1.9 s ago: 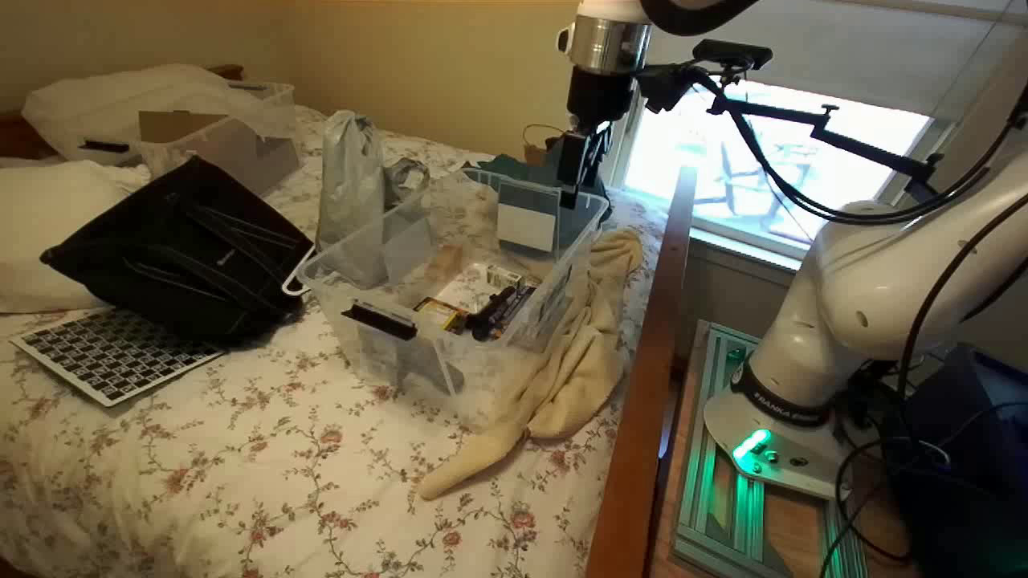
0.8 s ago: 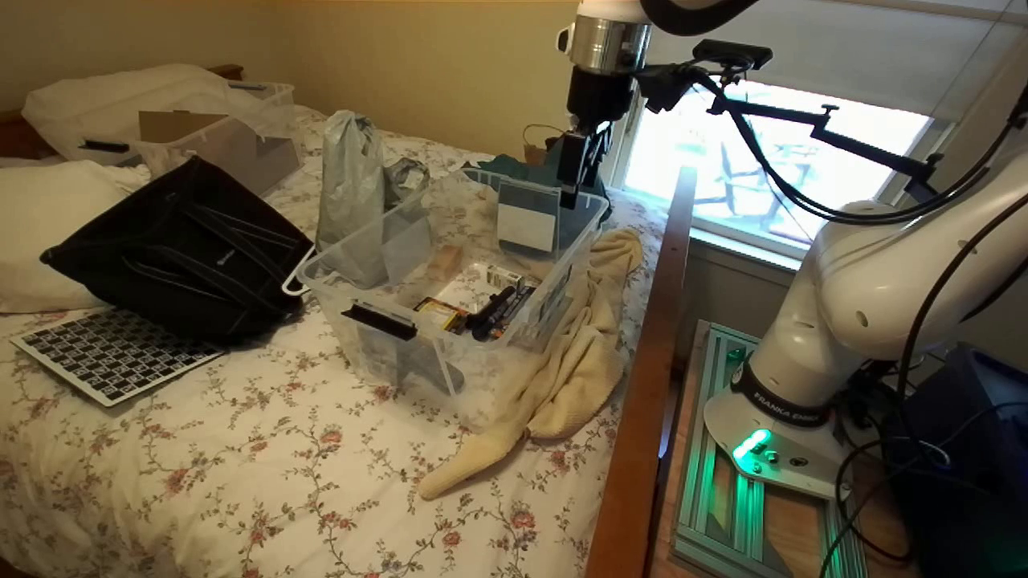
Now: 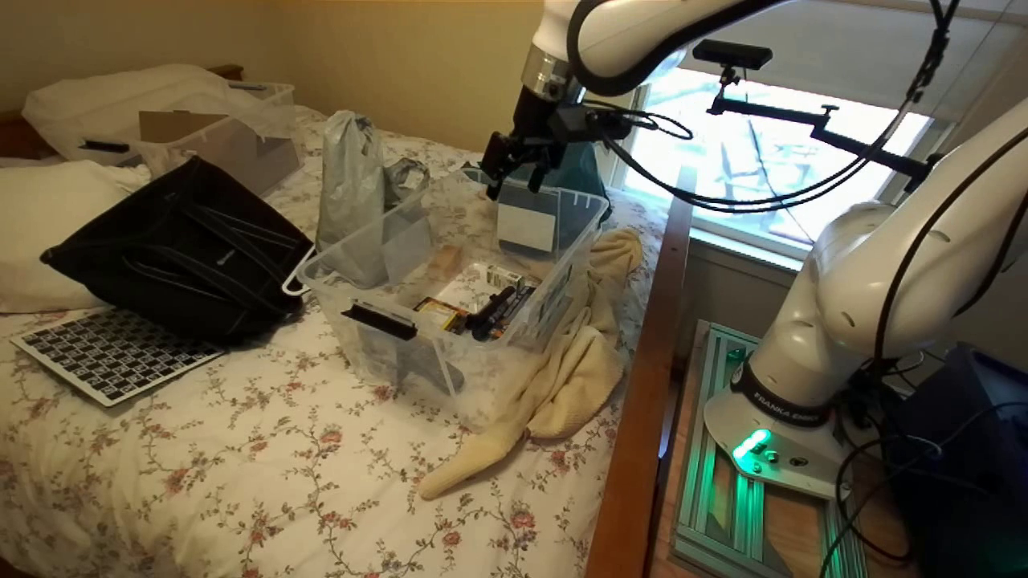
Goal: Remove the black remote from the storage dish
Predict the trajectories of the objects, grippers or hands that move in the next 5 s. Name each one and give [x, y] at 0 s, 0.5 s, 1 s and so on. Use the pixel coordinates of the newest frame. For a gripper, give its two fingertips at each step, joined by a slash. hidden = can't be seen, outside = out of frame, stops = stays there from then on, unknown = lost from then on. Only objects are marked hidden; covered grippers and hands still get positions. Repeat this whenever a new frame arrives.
gripper: [531, 189]/[493, 196] [524, 205]/[483, 211] [526, 218]/[484, 221] [507, 245]/[464, 239] [496, 259]/[456, 251] [492, 259]/[452, 252] [503, 266]/[464, 263] [500, 274]/[462, 274] [500, 289]/[463, 293] [500, 297]/[465, 304] [500, 301]/[478, 306]

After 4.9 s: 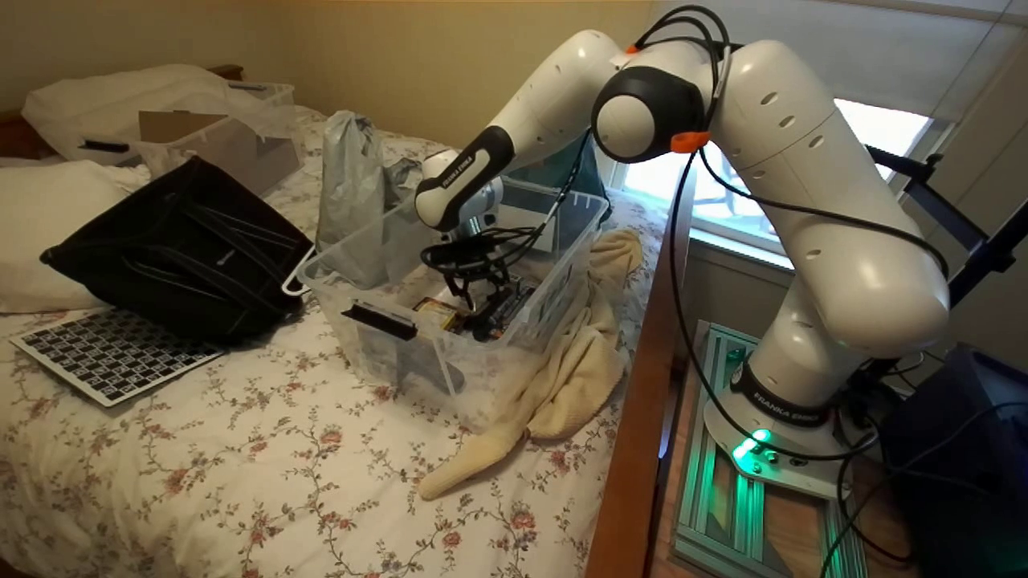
black remote: [488, 311] [488, 311] [488, 311] [488, 311] [488, 311] [488, 311] [488, 313] [487, 309] [479, 298] [467, 271] [463, 242]
gripper: [500, 300]/[474, 307] [491, 303]/[483, 305] [488, 303]/[481, 305] [495, 299]/[470, 306] [507, 298]/[473, 310] [510, 302]/[477, 314] [502, 308]/[483, 315] [491, 306]/[487, 308] [481, 293]/[477, 294] [468, 264]/[463, 264] [464, 231]/[459, 229]

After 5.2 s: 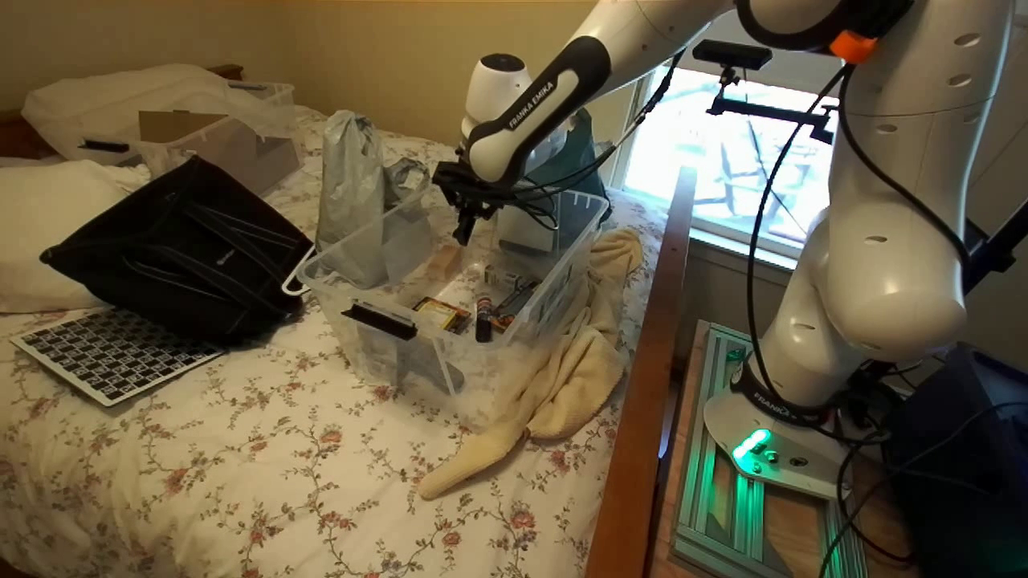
black remote: [464, 231] [464, 228] [464, 228] [462, 207] [448, 180] [417, 170] [397, 177] [387, 189] [387, 196] [377, 284] [377, 286]
gripper: [466, 221]/[461, 220] [466, 219]/[462, 217] [467, 219]/[462, 217] [463, 195]/[458, 194] [449, 166]/[443, 164] [420, 158]/[415, 156] [401, 163]/[395, 160] [388, 178]/[382, 176] [390, 187]/[379, 183] [398, 187]/[364, 175] [402, 183]/[360, 169]

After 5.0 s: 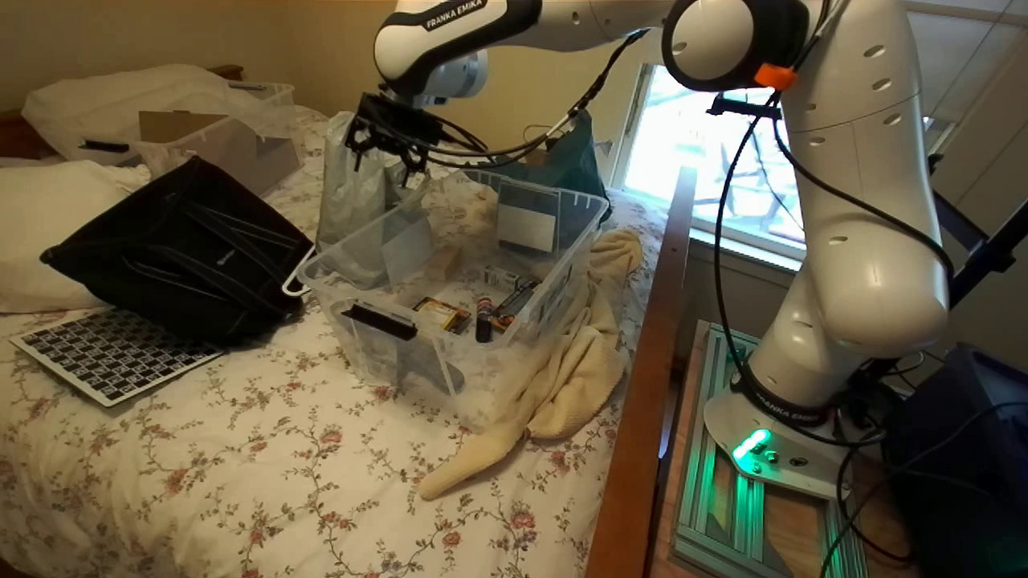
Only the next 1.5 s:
gripper: [402, 183]/[360, 169] [416, 177]/[372, 171] [430, 178]/[387, 180] [437, 180]/[396, 185]

